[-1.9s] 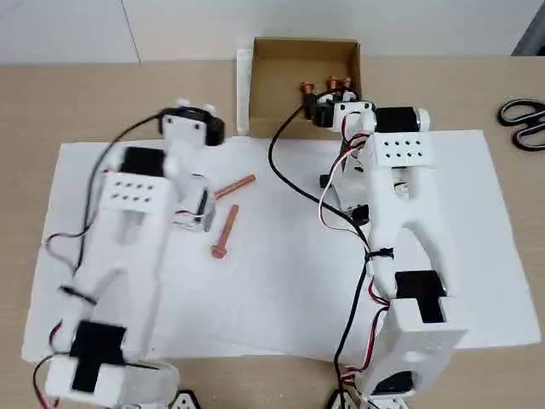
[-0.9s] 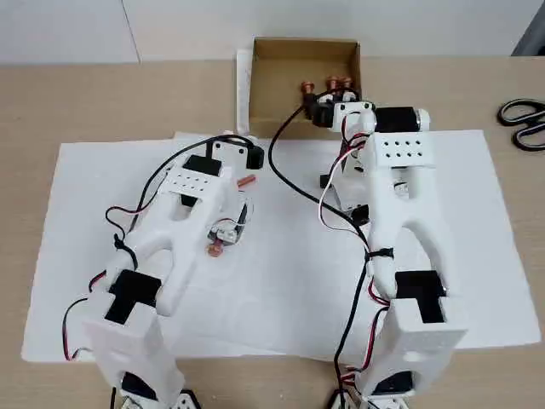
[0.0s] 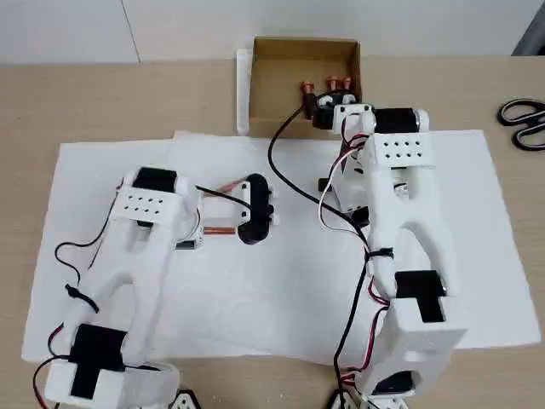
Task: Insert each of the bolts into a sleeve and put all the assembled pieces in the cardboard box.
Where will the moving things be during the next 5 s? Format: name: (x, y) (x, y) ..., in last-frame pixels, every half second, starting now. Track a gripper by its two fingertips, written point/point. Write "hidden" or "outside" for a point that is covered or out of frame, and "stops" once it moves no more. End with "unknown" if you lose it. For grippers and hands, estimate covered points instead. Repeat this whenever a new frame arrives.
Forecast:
copper bolt: (206, 230) (209, 233) (209, 233) (209, 233) (209, 233) (209, 233) (210, 234) (210, 235) (208, 240) (188, 242) (168, 239)
left gripper: (188, 218)/(186, 246) (192, 221)/(191, 247) (170, 204)/(176, 229) (146, 175)/(170, 187) (158, 214)/(186, 194) (176, 233)/(199, 215) (188, 245)/(207, 227) (190, 245)/(207, 229) (190, 245)/(205, 233) (176, 238)/(191, 236) (160, 230)/(176, 236)

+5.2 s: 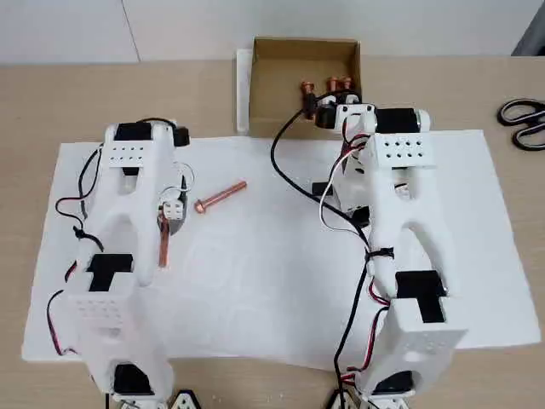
copper bolt: (164, 237) (173, 232) (174, 231) (174, 230) (174, 222) (172, 206) (158, 189) (137, 170) (154, 155) (201, 132) (230, 148)
black sleeve: hidden hidden hidden hidden hidden hidden hidden (384, 212) (356, 210) (308, 225) (299, 232)
left gripper: (157, 228)/(173, 233) (161, 217)/(185, 220) (163, 216)/(187, 219) (166, 219)/(185, 222) (166, 212)/(183, 214) (165, 196)/(182, 198) (149, 178)/(169, 179) (125, 159)/(150, 159) (141, 144)/(169, 142) (189, 119)/(215, 117) (218, 135)/(244, 134)
right gripper: (341, 180)/(361, 180) (341, 180)/(361, 180) (341, 180)/(361, 180) (341, 180)/(361, 180) (342, 179)/(362, 179) (344, 177)/(364, 177) (355, 192)/(376, 190) (369, 215)/(393, 210) (341, 211)/(366, 206) (294, 226)/(318, 220) (286, 233)/(309, 226)

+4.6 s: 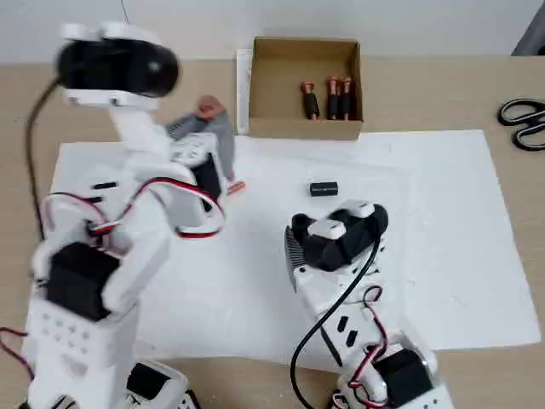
copper bolt: (207, 129) (233, 151) (260, 172) (286, 194) (285, 200) (283, 214) (283, 229) (288, 236) (304, 230) (349, 205) (347, 150)
black sleeve: (301, 228) (298, 233) (295, 239) (292, 245) (290, 245) (288, 244) (285, 242) (289, 243) (304, 237) (349, 213) hidden
left gripper: (195, 116)/(221, 113) (222, 138)/(247, 138) (248, 161)/(272, 162) (275, 183)/(298, 187) (274, 191)/(296, 194) (271, 206)/(292, 211) (270, 220)/(292, 229) (260, 208)/(294, 228) (161, 190)/(213, 185) (109, 192)/(161, 175) (109, 194)/(161, 177)
right gripper: (288, 228)/(312, 222) (286, 234)/(309, 227) (284, 241)/(305, 233) (282, 247)/(302, 239) (280, 248)/(300, 239) (278, 246)/(299, 238) (275, 243)/(295, 236) (276, 241)/(299, 235) (292, 234)/(315, 230) (337, 211)/(360, 207) (336, 155)/(357, 152)

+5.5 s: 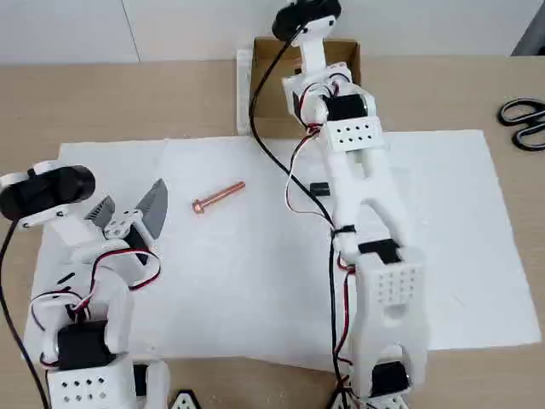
copper bolt: (303, 80) (295, 81) (290, 99) stops
left gripper: (110, 196)/(162, 179) (110, 196)/(162, 179) (110, 196)/(162, 179) (110, 196)/(162, 179) (104, 205)/(159, 189) (99, 214)/(157, 199) (94, 221)/(154, 206) (91, 220)/(149, 200) (87, 220)/(143, 194) (87, 225)/(141, 198) (87, 225)/(141, 199)
right gripper: (295, 84)/(313, 80) (286, 84)/(305, 81) (280, 103)/(299, 99) (279, 85)/(310, 78) (303, 87)/(336, 82) (326, 89)/(361, 86) (338, 130)/(373, 129) (341, 177)/(375, 177) (330, 185)/(361, 175) (318, 188)/(345, 169) (316, 190)/(340, 171)

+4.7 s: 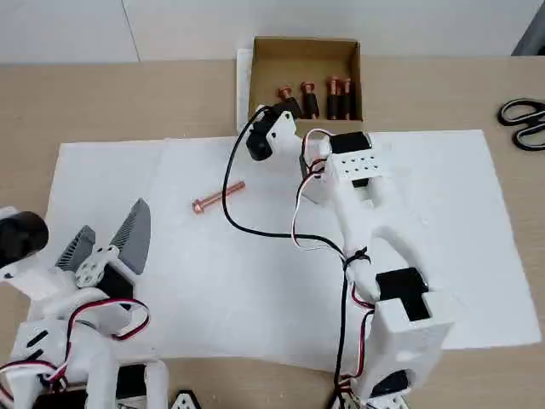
left gripper: (87, 225)/(141, 199) (87, 225)/(141, 199) (87, 225)/(141, 199) (87, 225)/(141, 199) (87, 225)/(141, 199) (87, 225)/(141, 199) (87, 225)/(141, 199) (91, 221)/(146, 195) (123, 202)/(174, 184) (185, 193)/(234, 175) (196, 211)/(240, 166)
right gripper: (315, 187)/(341, 166) (316, 191)/(339, 175) (317, 186)/(340, 172) (319, 180)/(340, 169) (321, 172)/(342, 167) (323, 163)/(342, 163) (326, 162)/(345, 162) (331, 158)/(351, 158) (352, 153)/(372, 155) (380, 152)/(400, 156) (381, 153)/(401, 157)

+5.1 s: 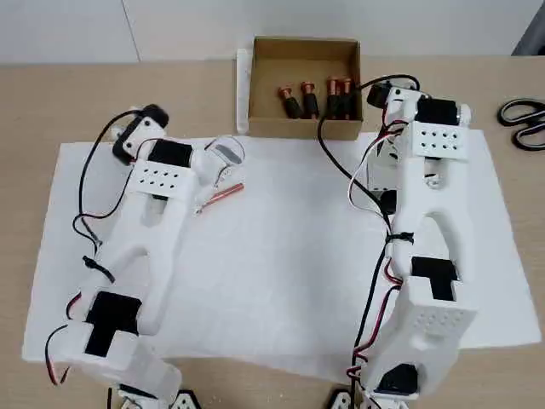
copper bolt: (217, 198) (217, 198) (217, 204) (217, 214) (227, 215) (200, 224) (199, 224) (199, 224) (197, 224) (196, 225) (200, 227)
left gripper: (197, 214)/(238, 164) (204, 223)/(232, 169) (193, 225)/(211, 179) (192, 224)/(207, 196) (198, 210)/(223, 193) (186, 206)/(209, 204) (188, 206)/(212, 208) (185, 207)/(210, 210) (187, 214)/(207, 215) (190, 214)/(205, 215) (195, 215)/(209, 216)

